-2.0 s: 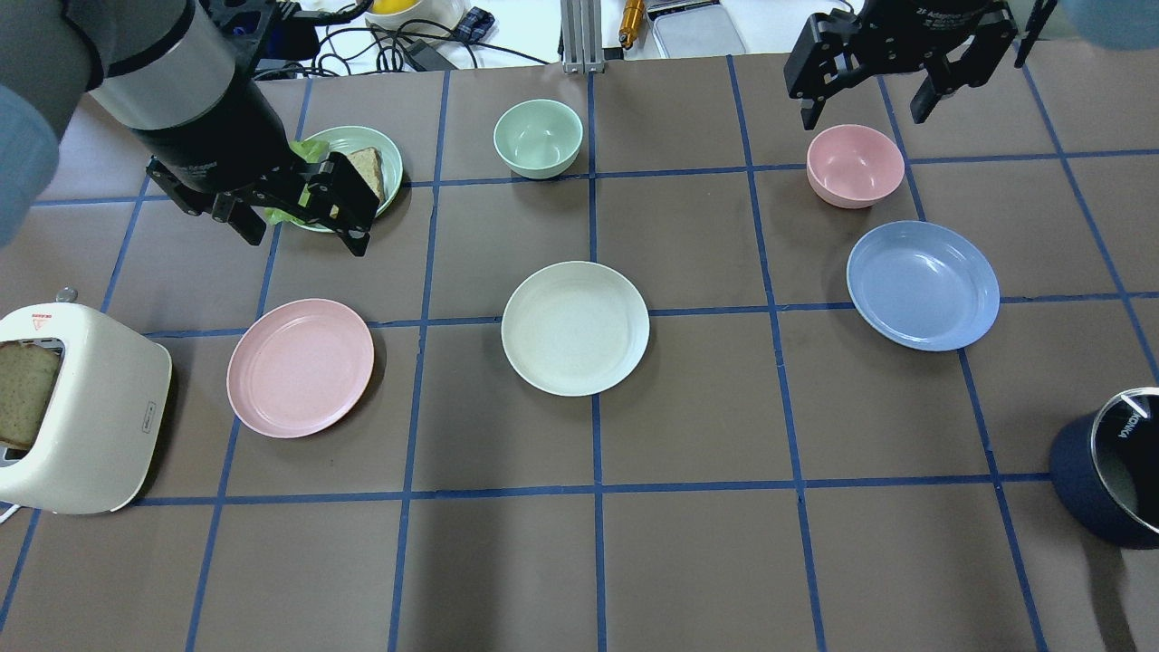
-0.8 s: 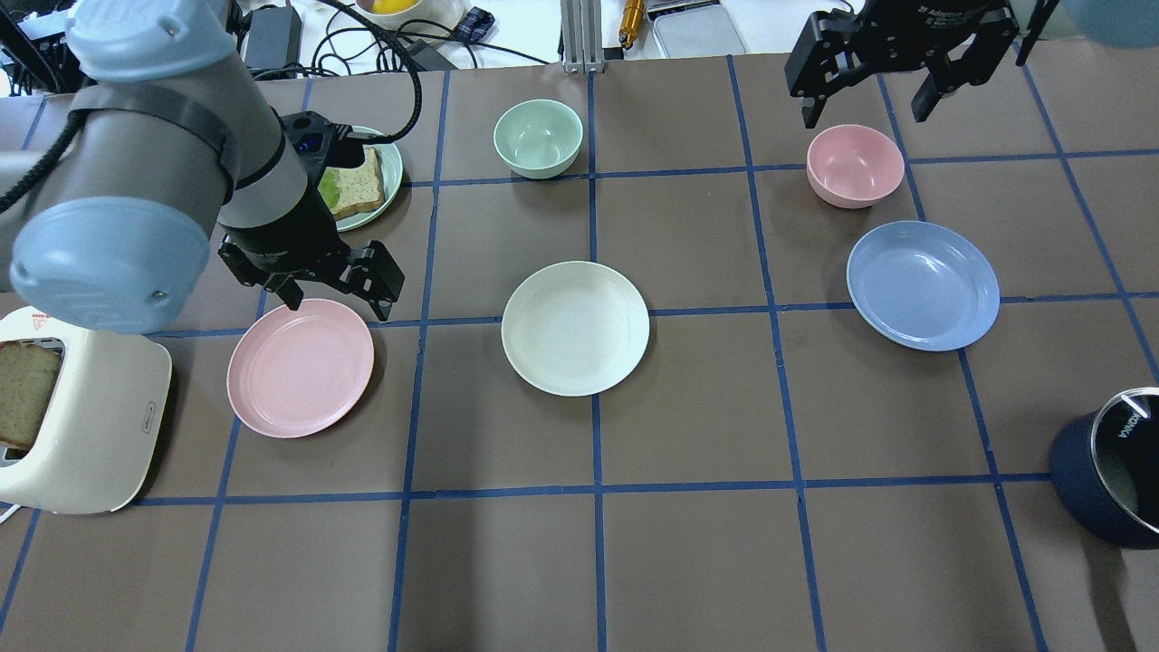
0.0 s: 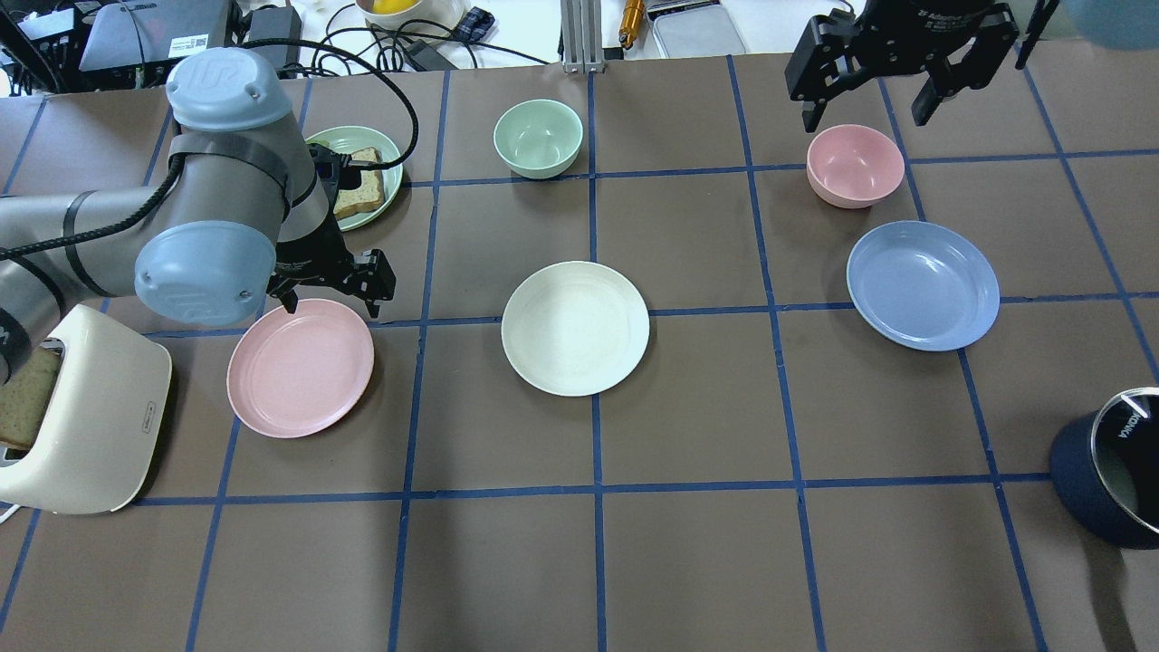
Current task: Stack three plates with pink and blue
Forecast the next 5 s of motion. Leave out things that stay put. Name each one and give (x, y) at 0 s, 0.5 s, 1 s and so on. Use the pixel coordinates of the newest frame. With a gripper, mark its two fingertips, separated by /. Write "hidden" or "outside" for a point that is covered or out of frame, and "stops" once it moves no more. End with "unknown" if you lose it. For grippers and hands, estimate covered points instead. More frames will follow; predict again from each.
pink plate: (301, 368) (301, 368) (301, 368) (301, 368) (301, 368) (301, 368) (301, 368) (301, 368) (301, 368) (301, 368) (299, 343)
robot's left gripper: (298, 307)/(373, 311) (312, 301)/(381, 301) (331, 318)/(390, 317) (342, 330)/(386, 330) (352, 333)/(374, 333) (363, 331)/(363, 331) (365, 330)/(365, 330) (365, 331)/(371, 331) (355, 338)/(383, 338) (356, 342)/(382, 342) (364, 338)/(367, 338)

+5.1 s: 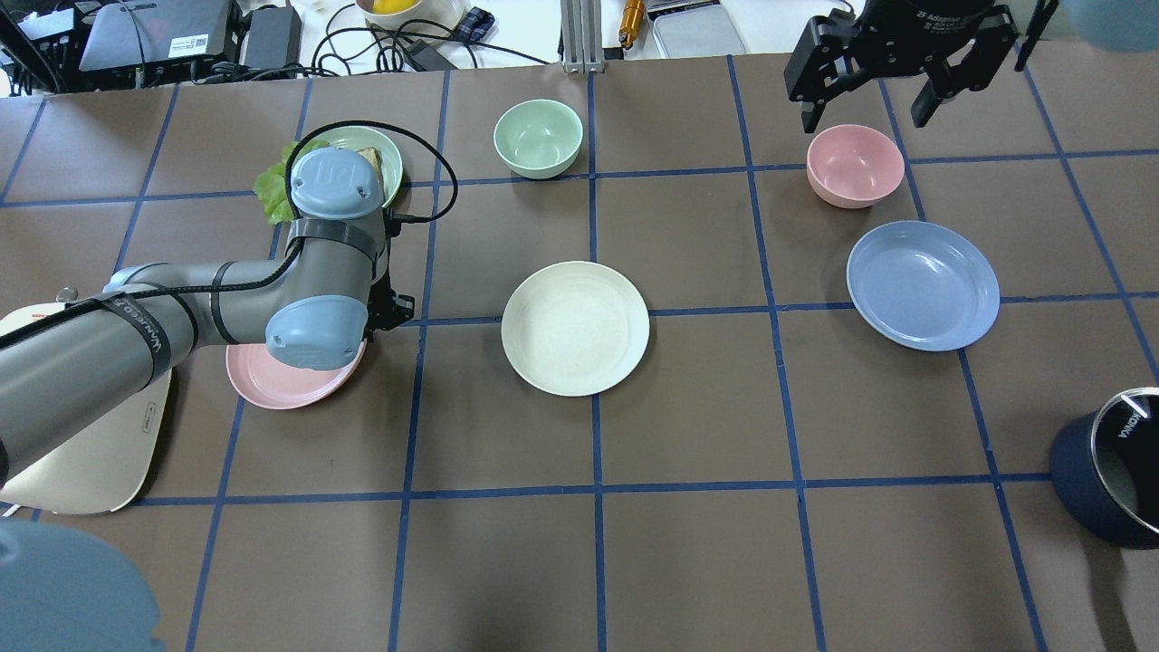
pink plate: (299, 339) (321, 317) (342, 295) (349, 286) (346, 284) (346, 281) (347, 278) (348, 275) (380, 266) (425, 264) (504, 284)
robot's left gripper: (365, 336)/(368, 336) (391, 314)/(394, 314) (417, 296)/(420, 296) (420, 291)/(423, 291) (418, 290)/(420, 290) (418, 287)/(420, 288) (418, 285)/(421, 286) (421, 280)/(424, 280) (451, 266)/(454, 266) (503, 262)/(506, 262) (582, 289)/(585, 290)

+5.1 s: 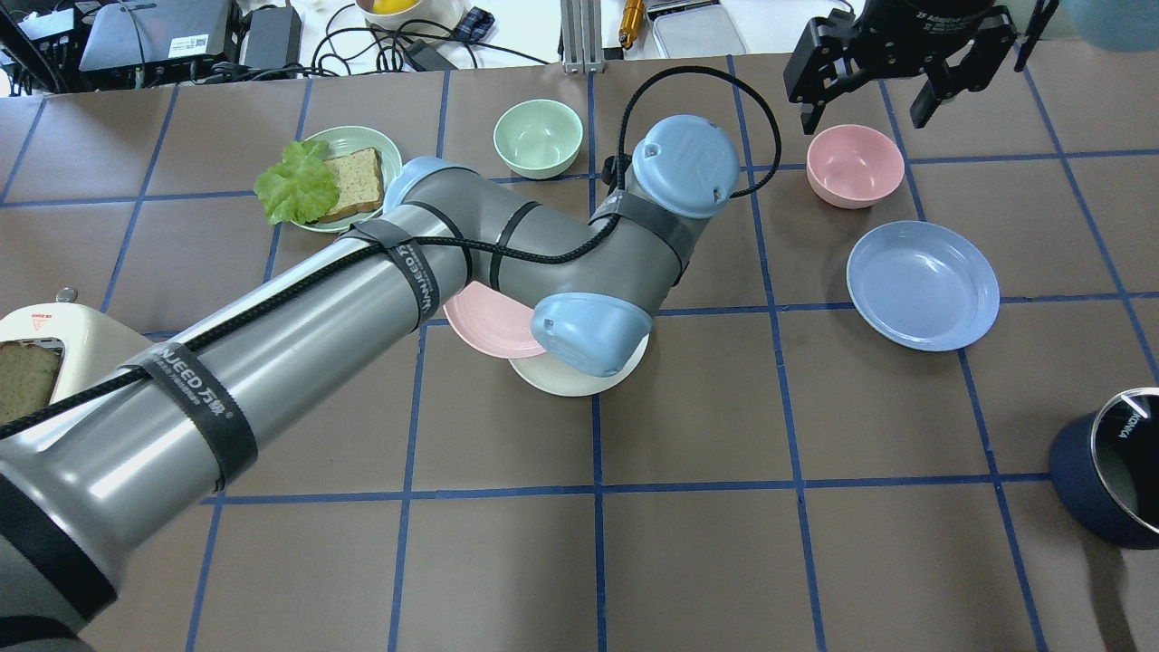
pink plate: (518, 288) (546, 317) (556, 336) (564, 341) (566, 336) (570, 332) stops
robot's left gripper: (593, 294)/(595, 295) (621, 320)/(624, 321) (632, 336)/(635, 336) (637, 340)/(640, 340) (642, 330)/(645, 331) (642, 327)/(645, 327) (627, 317)/(654, 323) (607, 284)/(672, 297) (557, 240)/(631, 253) (480, 201)/(561, 214) (408, 181)/(495, 193)
robot's right gripper: (811, 125)/(911, 119) (824, 125)/(926, 113) (841, 127)/(944, 109) (841, 128)/(943, 110) (840, 128)/(942, 110) (840, 128)/(941, 110) (840, 128)/(942, 110) (842, 128)/(944, 111) (877, 121)/(981, 107) (1001, 117)/(1108, 117) (1026, 153)/(1111, 146)

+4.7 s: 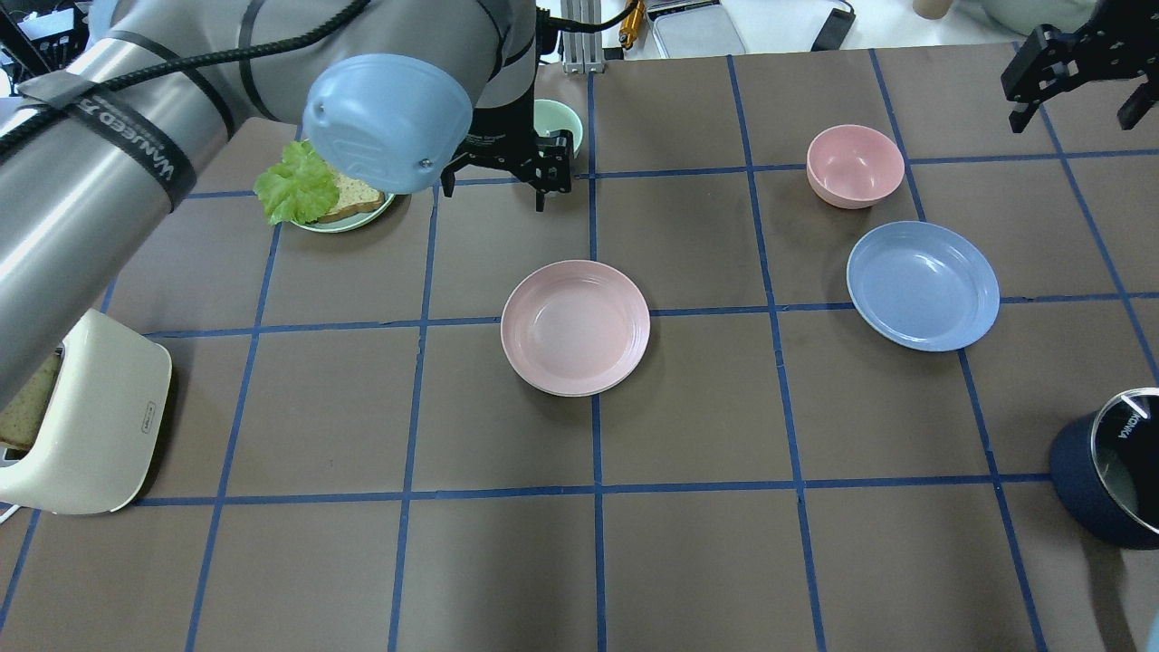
blue plate: (922, 284) (922, 284) (922, 284) (922, 284) (922, 284) (918, 278) (901, 259) (859, 243) (768, 236) (631, 260) (557, 296)
robot's left gripper: (456, 192)/(539, 204) (386, 180)/(476, 189) (301, 181)/(399, 189) (261, 198)/(362, 208) (226, 231)/(325, 247) (233, 270)/(331, 279) (251, 275)/(347, 270) (259, 290)/(354, 282) (265, 285)/(358, 277) (267, 271)/(359, 263) (265, 262)/(357, 255)
robot's right gripper: (1020, 122)/(1120, 120) (1023, 175)/(1100, 168) (998, 226)/(1064, 222) (980, 261)/(1036, 258) (979, 273)/(1013, 272) (987, 269)/(995, 268) (973, 244)/(975, 244) (938, 231)/(940, 231) (844, 228)/(846, 229) (708, 252)/(710, 252) (634, 292)/(637, 292)

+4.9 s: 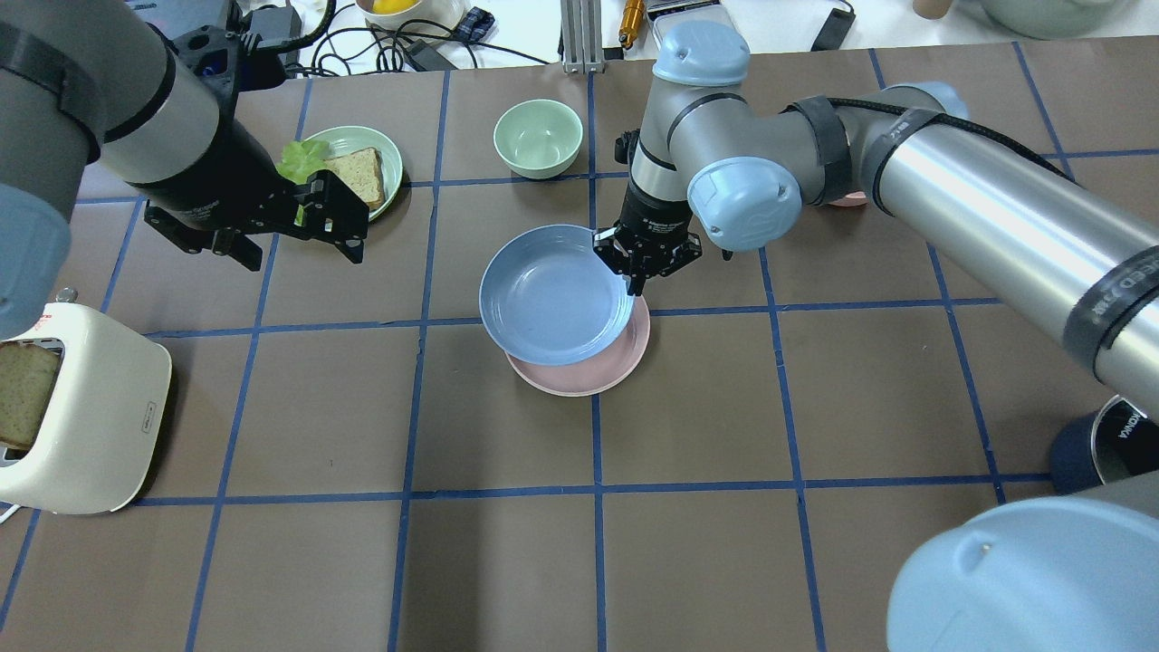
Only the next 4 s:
blue plate: (556, 295) (563, 306) (570, 317) stops
robot's left gripper: (265, 262)/(357, 255) (268, 260)/(359, 253) (267, 260)/(358, 253) (258, 249)/(352, 243) (257, 237)/(351, 231) (270, 241)/(360, 236) (275, 257)/(364, 252) (279, 274)/(368, 269) (274, 288)/(363, 284)
robot's right gripper: (635, 288)/(637, 288) (636, 305)/(638, 306) (641, 303)/(666, 302) (639, 256)/(708, 256) (727, 181)/(812, 183) (803, 185)/(901, 182) (806, 167)/(906, 164) stops

